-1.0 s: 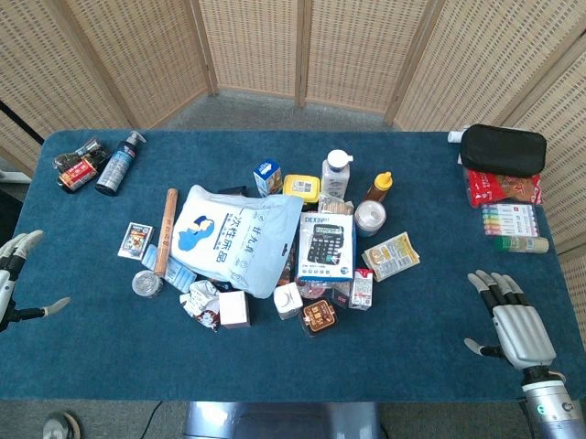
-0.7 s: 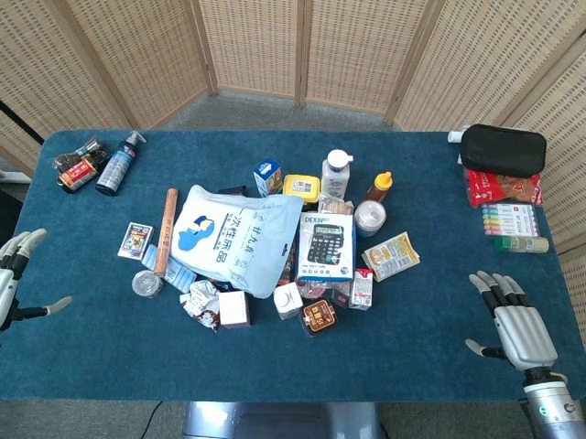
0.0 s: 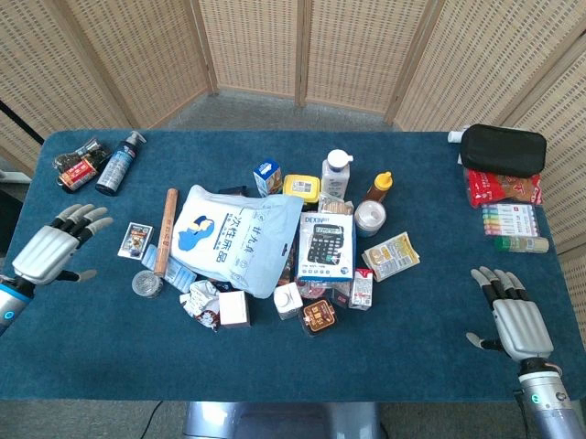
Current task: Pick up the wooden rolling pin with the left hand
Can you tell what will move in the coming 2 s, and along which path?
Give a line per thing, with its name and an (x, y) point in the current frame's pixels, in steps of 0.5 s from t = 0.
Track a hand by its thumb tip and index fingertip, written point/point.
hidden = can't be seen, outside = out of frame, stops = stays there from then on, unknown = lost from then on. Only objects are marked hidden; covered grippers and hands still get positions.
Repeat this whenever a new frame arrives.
wooden rolling pin: (166, 232) (166, 232) (166, 232) (147, 236) (136, 227)
left robot hand: (96, 273)/(113, 219) (134, 268)/(162, 225) (141, 273)/(174, 241) (149, 264)/(162, 246) (146, 247)/(140, 235)
right robot hand: (467, 334)/(472, 270) (471, 332)/(477, 268) (473, 328)/(481, 265) (477, 322)/(487, 259) (484, 313)/(501, 250)

